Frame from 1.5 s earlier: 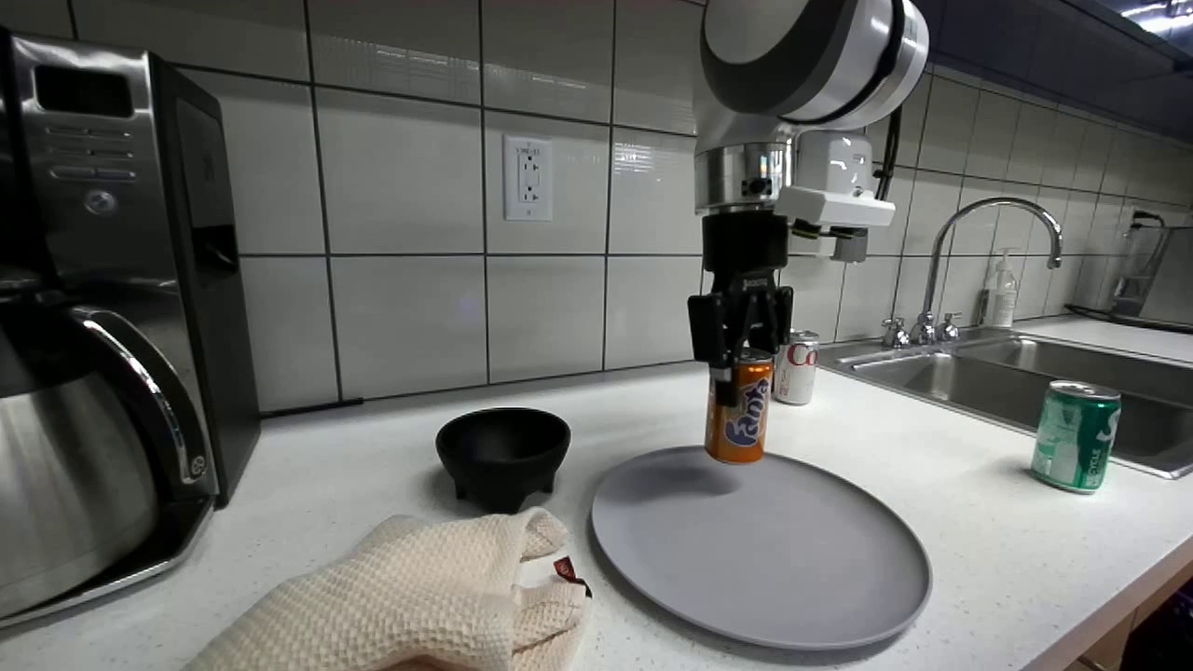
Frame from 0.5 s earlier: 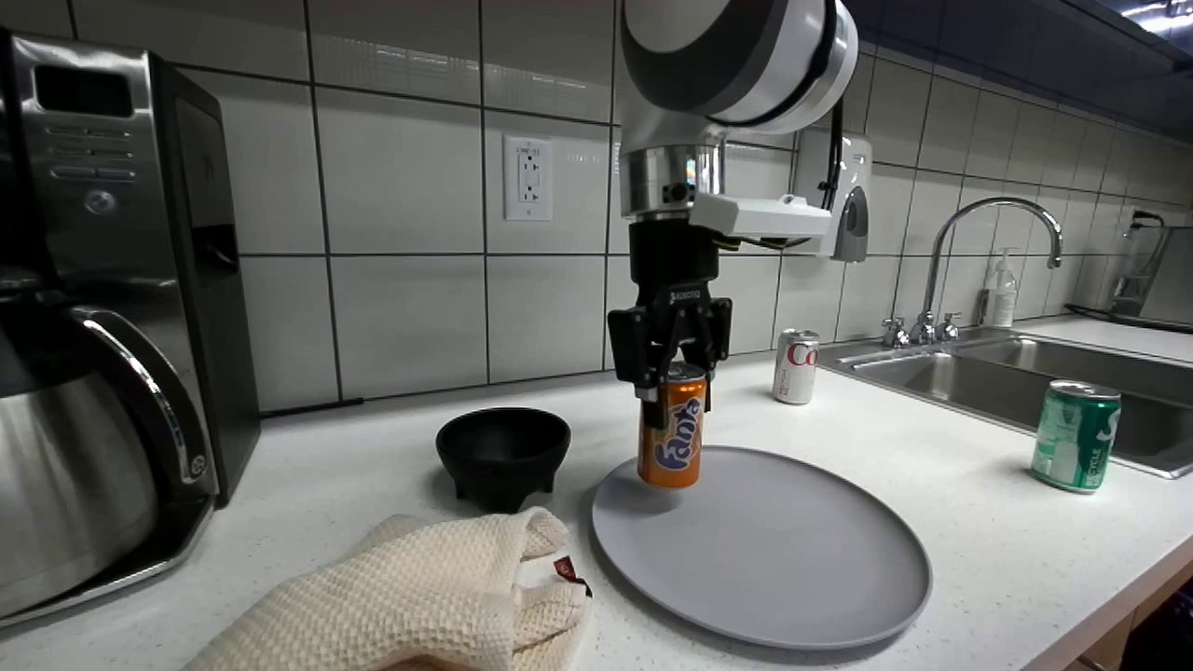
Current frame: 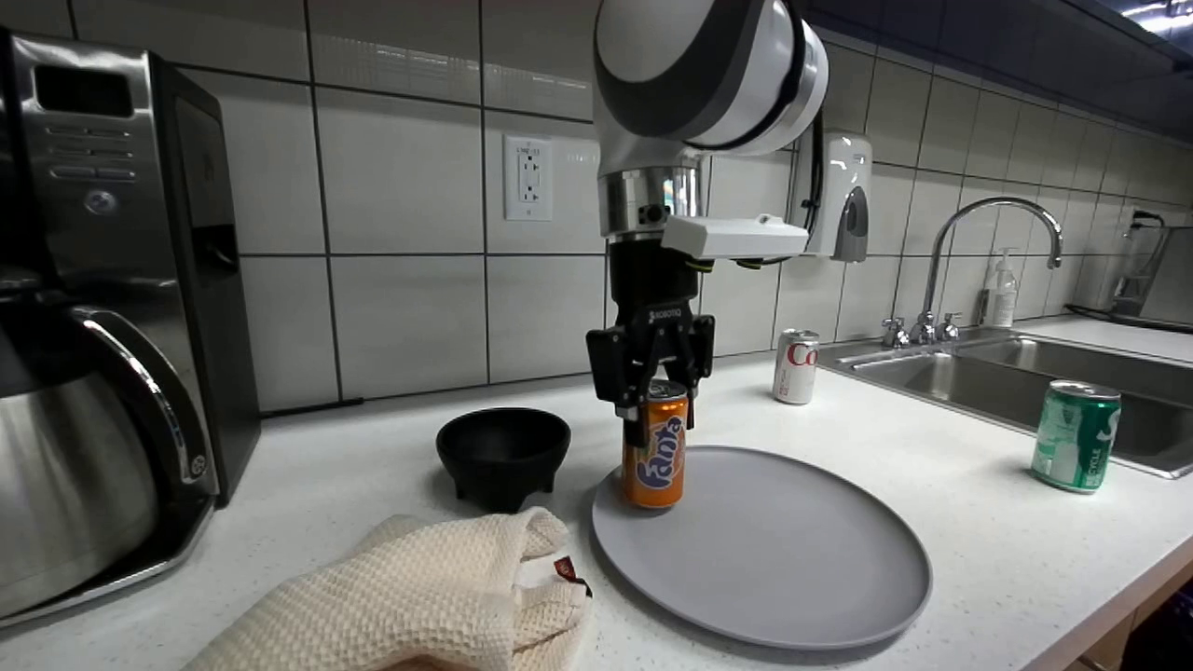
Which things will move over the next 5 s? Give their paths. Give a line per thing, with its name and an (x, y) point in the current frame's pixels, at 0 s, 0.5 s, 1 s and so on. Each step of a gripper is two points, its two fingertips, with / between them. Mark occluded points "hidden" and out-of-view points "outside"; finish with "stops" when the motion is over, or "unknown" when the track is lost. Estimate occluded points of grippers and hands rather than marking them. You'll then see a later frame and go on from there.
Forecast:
gripper: (679, 427)/(641, 445) (674, 430)/(633, 449) (675, 410)/(613, 434) (673, 380)/(608, 399) (702, 355)/(639, 370) (769, 346)/(709, 359) (842, 343)/(785, 354) (883, 338)/(826, 347) (894, 334)/(837, 341) (881, 340)/(826, 348) (871, 343)/(817, 351)

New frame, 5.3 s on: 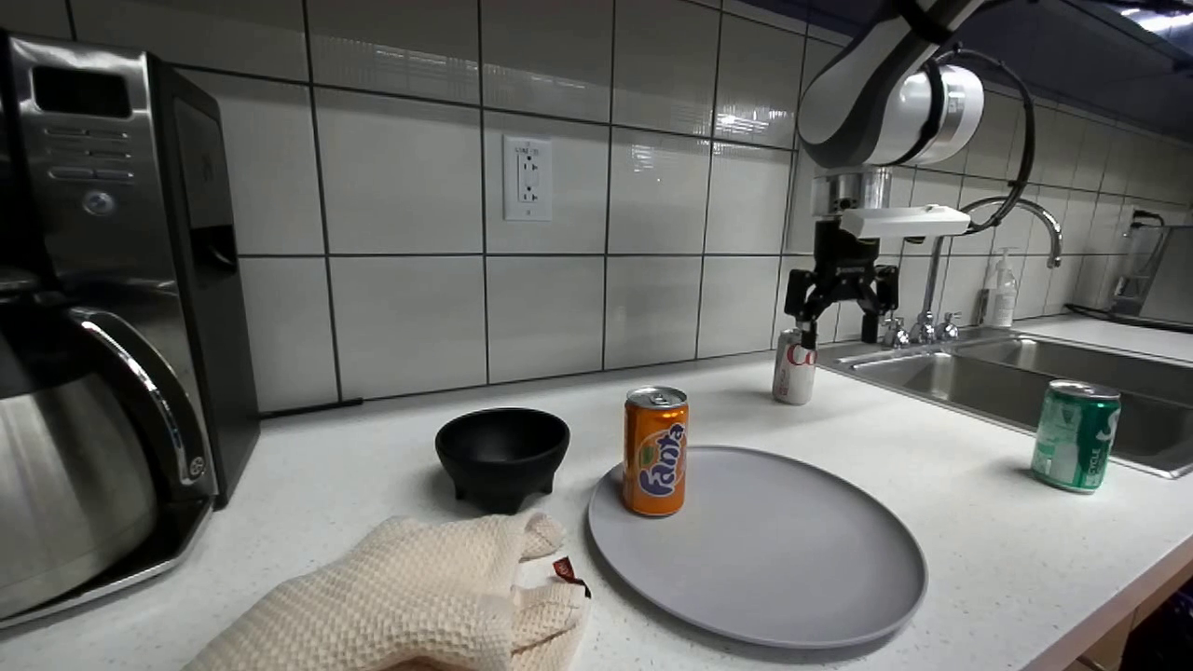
gripper: (866, 343)/(813, 350) (858, 346)/(805, 352) (847, 347)/(796, 353) (836, 347)/(786, 353) (819, 353)/(782, 358) (811, 353)/(779, 357) (804, 344)/(772, 348) (800, 339)/(767, 343) (798, 334)/(764, 339) (802, 341)/(767, 346) (805, 352)/(769, 358)

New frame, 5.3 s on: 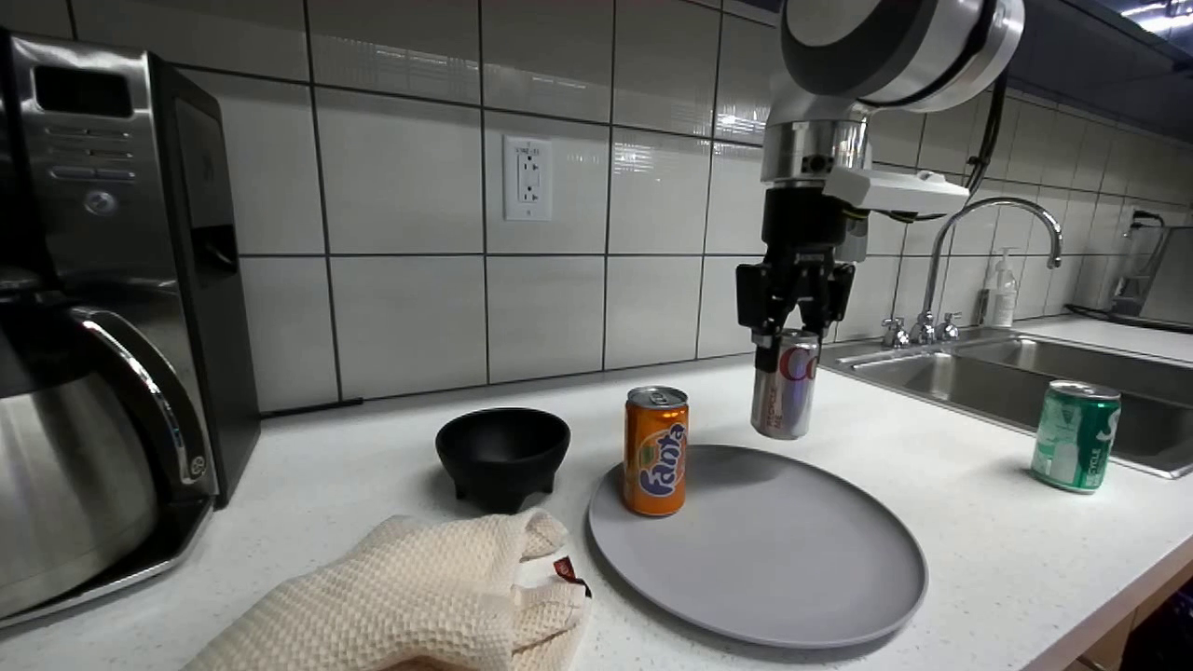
silver Diet Coke can: (787, 384) (792, 405) (795, 419) (791, 422) (790, 434) (789, 446) stops
gripper: (804, 363)/(769, 371) (812, 387)/(778, 399) (812, 395)/(779, 410) (808, 397)/(776, 412) (806, 403)/(773, 419) (810, 399)/(767, 420) (808, 378)/(759, 400) (816, 336)/(766, 353) (868, 311)/(813, 322) (942, 307)/(879, 314) (1031, 327)/(953, 330)

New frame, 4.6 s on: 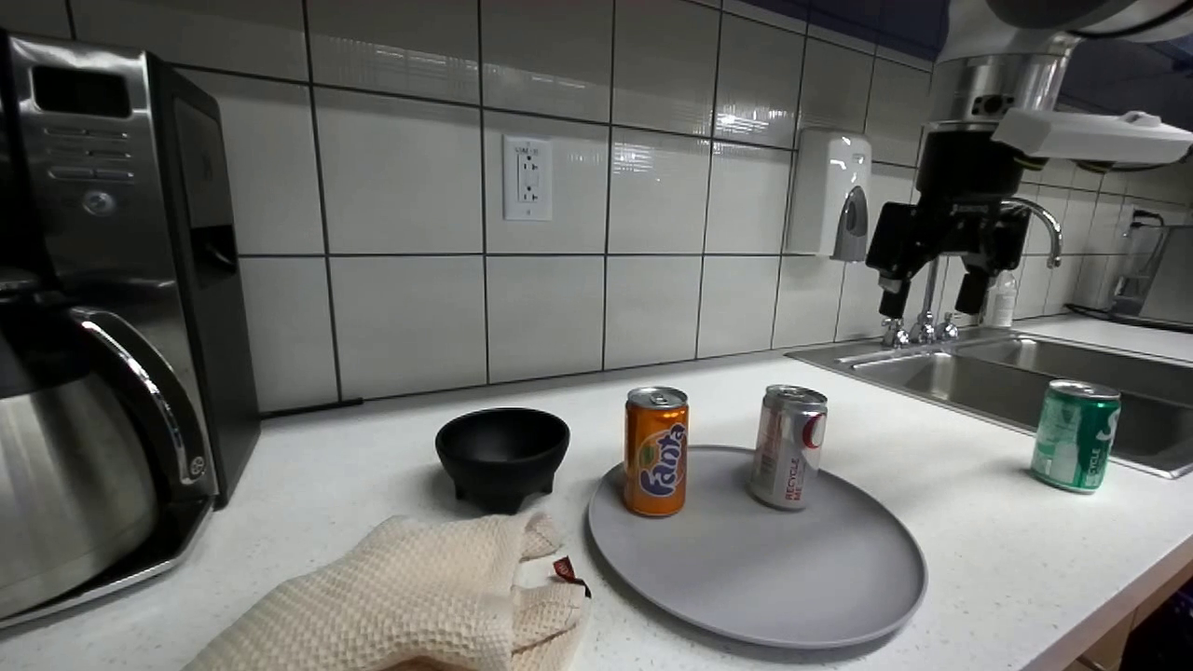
gripper: (960, 311)/(894, 317) (1047, 329)/(965, 331) (1116, 339)/(1019, 336) (1169, 353)/(1060, 346) outside/(1086, 354) outside/(1088, 379) outside/(1080, 397) (1171, 412)/(1058, 399) (1138, 415)/(1031, 402) (1135, 418)/(1029, 405) (1115, 423)/(1045, 415)

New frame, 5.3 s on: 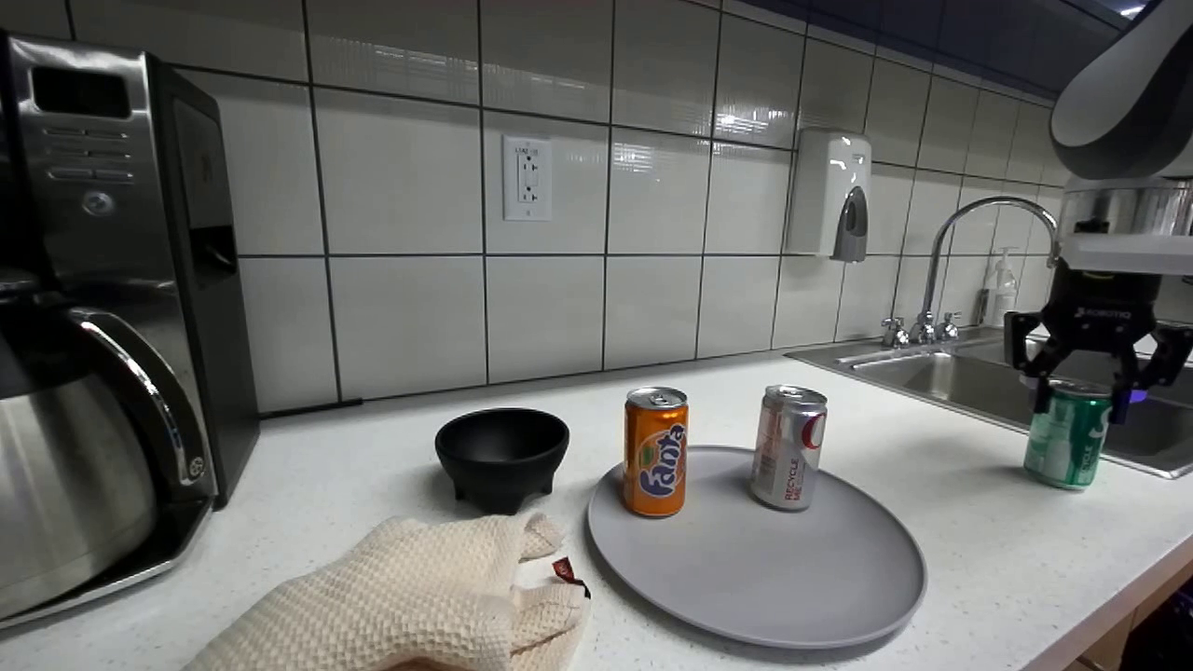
green Sprite can: (1068, 434) (1049, 408) (1031, 403) (988, 406) (941, 409) (909, 419) (888, 428) (876, 429) (894, 427) (912, 425) (925, 421)
gripper: (1111, 421)/(1041, 413) (1091, 397)/(1025, 390) (1073, 388)/(1008, 382) (1025, 390)/(961, 387) (976, 391)/(913, 390) (944, 398)/(881, 398) (923, 411)/(860, 412) (910, 409)/(847, 410) (928, 406)/(863, 407) (951, 400)/(887, 402) (959, 396)/(904, 403)

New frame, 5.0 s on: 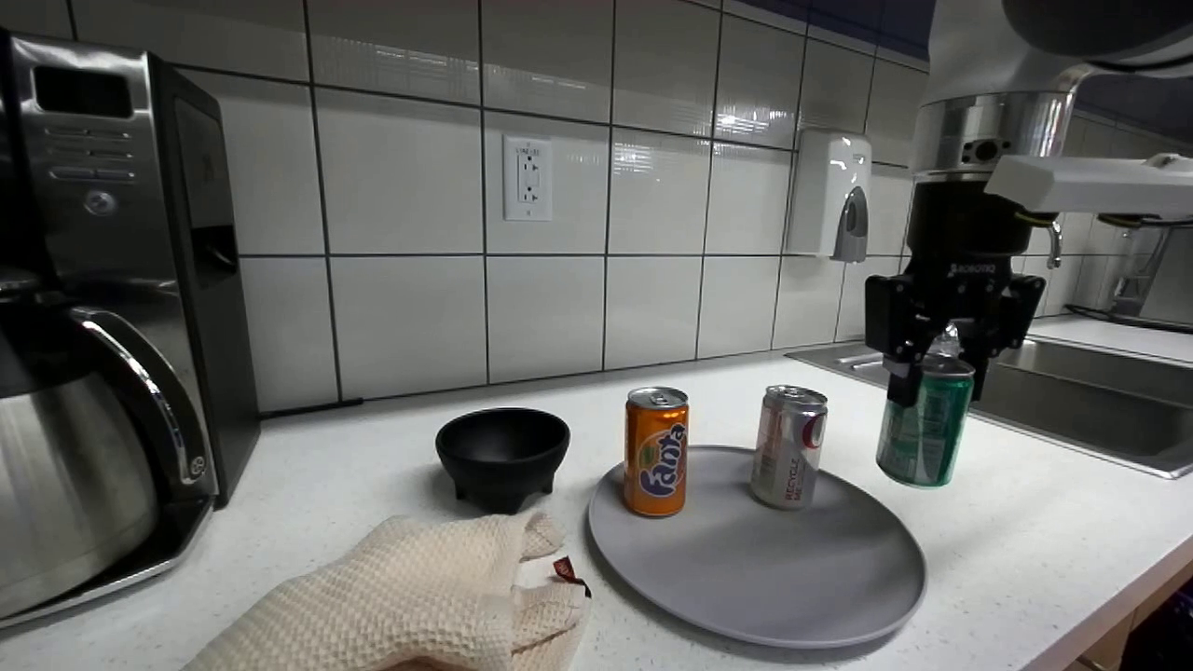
green Sprite can: (925, 421) (904, 435) (871, 447) (809, 447) (751, 456) (721, 466) stops
gripper: (959, 396)/(904, 403) (935, 407)/(887, 419) (901, 417)/(856, 432) (834, 415)/(790, 431) (773, 426)/(729, 443) (746, 435)/(701, 453) (747, 437)/(698, 456) (753, 414)/(686, 438) (750, 372)/(681, 391) (758, 318)/(689, 331) (801, 278)/(732, 286)

